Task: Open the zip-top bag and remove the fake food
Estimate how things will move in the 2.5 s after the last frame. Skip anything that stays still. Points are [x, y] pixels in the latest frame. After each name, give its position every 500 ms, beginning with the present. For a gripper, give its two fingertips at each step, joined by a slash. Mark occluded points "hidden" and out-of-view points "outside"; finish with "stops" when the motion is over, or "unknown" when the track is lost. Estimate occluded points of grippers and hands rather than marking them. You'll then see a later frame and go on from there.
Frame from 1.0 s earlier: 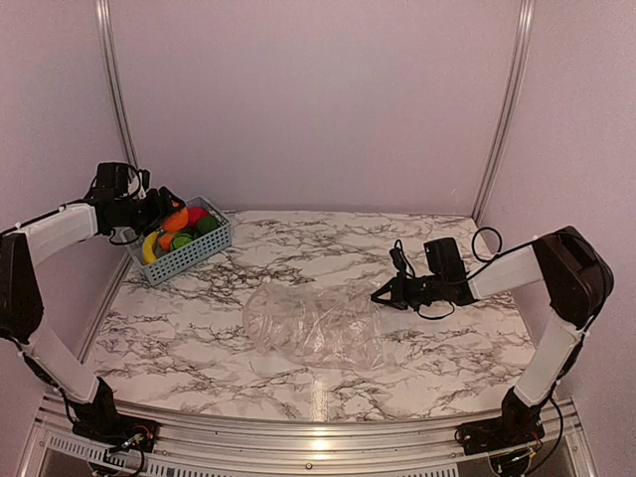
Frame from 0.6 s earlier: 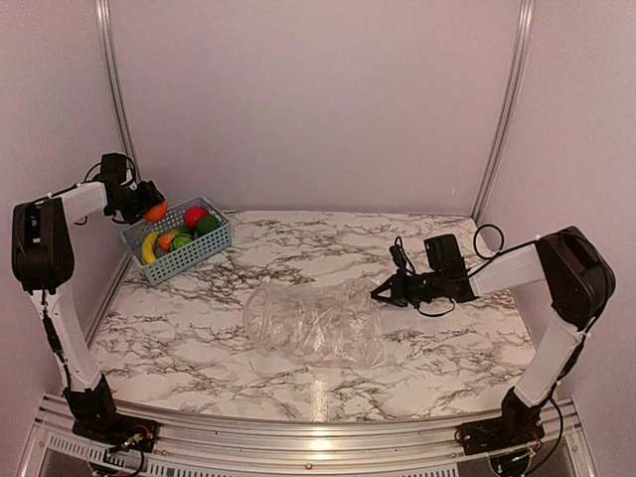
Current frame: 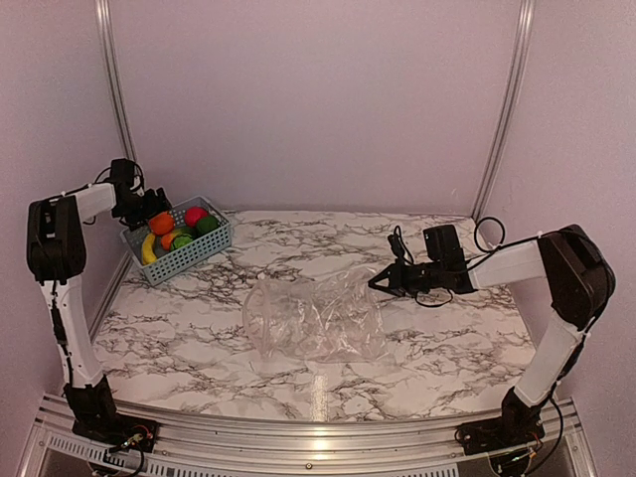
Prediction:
orange fake fruit: [161, 223] [158, 229] [155, 235] stops
clear zip-top bag: [316, 316] [317, 316] [319, 315] [329, 315] [338, 314] [340, 313]
robot's left gripper: [147, 221]/[171, 206] [202, 250]/[222, 238] [239, 304]/[252, 293] [267, 313]/[269, 312] [264, 319]/[271, 316] [218, 271]/[245, 256]
robot's right gripper: [370, 284]/[370, 284] [370, 282]/[370, 282] [373, 280]/[373, 280] [380, 279]/[380, 279] [404, 288]/[406, 289] [427, 257]/[445, 265]

